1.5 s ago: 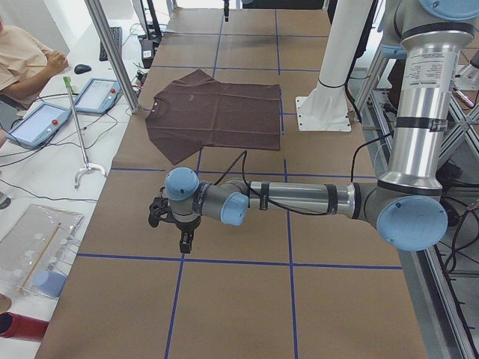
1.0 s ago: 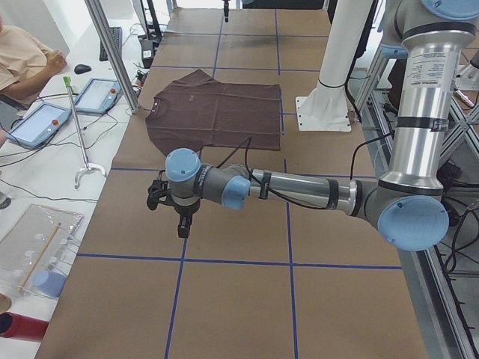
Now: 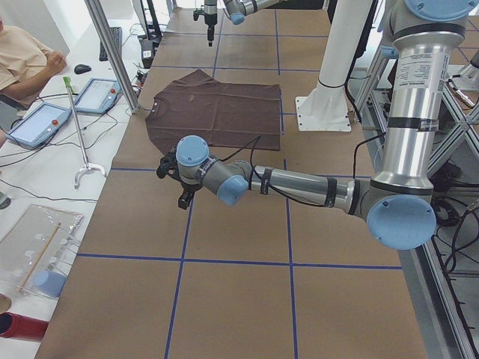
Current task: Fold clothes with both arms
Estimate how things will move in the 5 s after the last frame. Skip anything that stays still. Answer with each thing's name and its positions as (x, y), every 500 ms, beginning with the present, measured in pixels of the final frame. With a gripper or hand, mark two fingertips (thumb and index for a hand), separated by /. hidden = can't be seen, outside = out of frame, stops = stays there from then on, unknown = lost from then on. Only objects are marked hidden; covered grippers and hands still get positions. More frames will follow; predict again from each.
robot's left gripper: (187, 204)/(198, 183) (191, 197)/(203, 176) (192, 197)/(203, 176) (192, 197)/(203, 176) (191, 198)/(203, 177) (191, 198)/(202, 177) (191, 198)/(202, 176) (191, 197)/(202, 176) (192, 197)/(202, 175) (191, 193)/(200, 171) (184, 183)/(194, 162)
robot's right gripper: (211, 47)/(212, 42) (198, 62)/(202, 56) (199, 68)/(203, 63) (199, 72)/(202, 67) (198, 72)/(201, 68) (198, 72)/(200, 69) (199, 71)/(200, 71) (193, 74)/(193, 74) (189, 86)/(189, 86) (188, 92)/(192, 90) (190, 86)/(197, 82)

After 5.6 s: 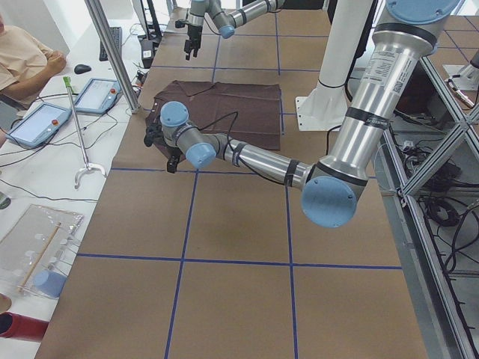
human hand on the left: (55, 53)/(64, 57) (55, 53)/(64, 57) (55, 53)/(64, 57) (54, 49)/(63, 54) (53, 49)/(62, 51) (40, 43)/(47, 42) (9, 25)/(13, 20) stops
robot's left gripper: (174, 171)/(181, 152) (173, 166)/(178, 149) (179, 164)/(182, 151) (178, 163)/(180, 153) (174, 166)/(176, 157) (173, 166)/(175, 158) (173, 167)/(175, 158) stops
robot's right gripper: (188, 62)/(195, 59) (188, 48)/(194, 45) (192, 47)/(198, 44) stops

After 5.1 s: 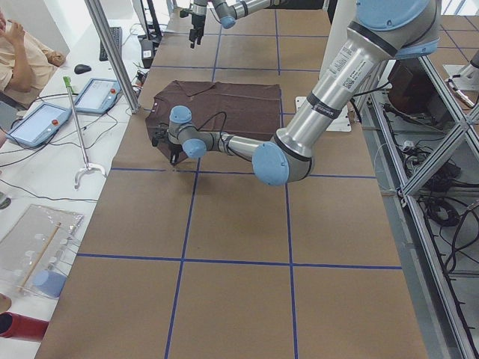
human hand on the left: (7, 25)/(10, 20) (6, 25)/(10, 20) (5, 25)/(10, 18) (4, 24)/(10, 15) (3, 24)/(10, 13) (5, 24)/(10, 15) (6, 25)/(10, 18) (14, 29)/(17, 24) (31, 37)/(36, 35) (48, 45)/(55, 46) (59, 51)/(67, 53)
robot's left gripper: (174, 163)/(174, 162) (172, 158)/(172, 158) (171, 161)/(172, 157) (170, 165)/(172, 159) (171, 166)/(173, 159) (172, 166)/(173, 159) (173, 165)/(174, 160) (173, 161)/(174, 160) (175, 152)/(175, 152) (181, 131)/(181, 131) (185, 126)/(185, 126)

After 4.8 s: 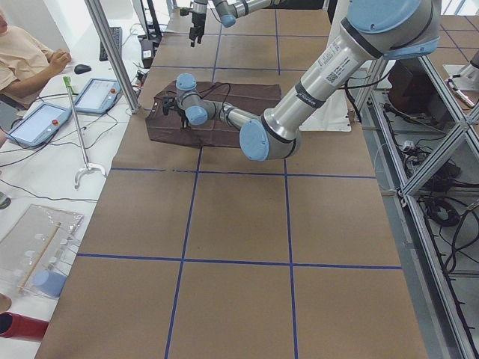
human hand on the left: (58, 51)/(67, 53) (59, 51)/(68, 53) (59, 51)/(68, 53) (59, 51)/(68, 53) (59, 51)/(68, 53) (59, 51)/(68, 53) (59, 51)/(68, 53) (59, 51)/(68, 53) (53, 48)/(62, 50) (33, 38)/(40, 37) (13, 28)/(17, 25)
robot's left gripper: (185, 127)/(185, 127) (183, 125)/(183, 124) (178, 127)/(178, 127) (177, 127)/(177, 126) (183, 126)/(184, 112) (200, 128)/(202, 113) (205, 131)/(207, 116) (205, 133)/(207, 116) stops
robot's right gripper: (193, 48)/(199, 45) (193, 48)/(199, 45) (193, 48)/(199, 45) (193, 48)/(199, 45) (203, 48)/(210, 46) (231, 56)/(238, 52) (258, 74)/(265, 69) (274, 83)/(282, 79) (278, 85)/(284, 82) (275, 85)/(282, 82) (274, 89)/(281, 85)

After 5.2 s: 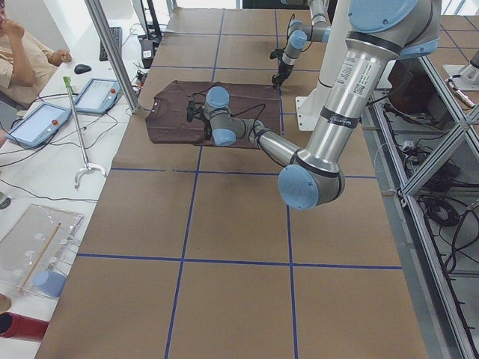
human hand on the left: (3, 23)/(7, 19) (6, 24)/(10, 20) (8, 25)/(13, 21) (6, 25)/(10, 21) (3, 24)/(6, 20) (1, 22)/(3, 16) (1, 22)/(3, 16) (4, 22)/(7, 16) (11, 23)/(16, 17) (19, 24)/(26, 19) (12, 23)/(18, 17)
robot's left gripper: (206, 136)/(208, 119) (206, 135)/(207, 117) (224, 136)/(223, 118) (257, 140)/(253, 123) (271, 148)/(265, 134) (276, 149)/(271, 138) (277, 150)/(273, 141) (279, 150)/(275, 142) (279, 151)/(275, 143) (279, 151)/(276, 144) (278, 143)/(278, 143)

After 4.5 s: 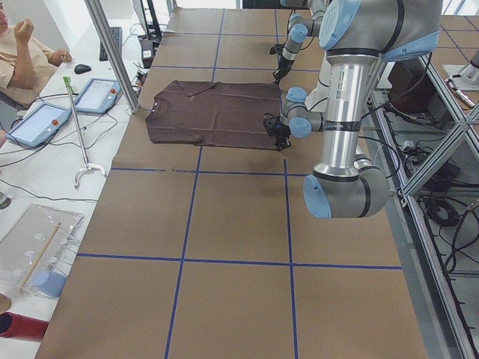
dark brown T-shirt: (215, 115) (216, 114) (217, 113) (219, 114) (220, 115) (211, 116) (202, 118) (200, 118) stops
human hand on the left: (19, 24)/(27, 19) (11, 22)/(18, 16) (4, 21)/(9, 14) (4, 23)/(10, 17) (6, 26)/(11, 20) (13, 28)/(17, 22) (20, 31)/(22, 24) (27, 31)/(35, 26) (25, 30)/(32, 25) (20, 29)/(26, 23) (16, 28)/(20, 22)
robot's left gripper: (279, 151)/(276, 145) (278, 142)/(278, 142) (285, 130)/(285, 130) (299, 125)/(299, 125) (270, 122)/(270, 121) (221, 127)/(221, 127) (195, 134)/(195, 134) (188, 137)/(188, 136) (184, 138)/(184, 138) (183, 140)/(182, 139) (181, 142)/(181, 141)
robot's right gripper: (277, 84)/(277, 84) (277, 84)/(277, 84) (278, 79)/(278, 79) (282, 73)/(282, 73) (263, 70)/(264, 70) (233, 69)/(233, 69) (209, 75)/(210, 75) (199, 80)/(199, 80) (192, 78)/(192, 78) (189, 80)/(189, 80) (188, 81)/(189, 81)

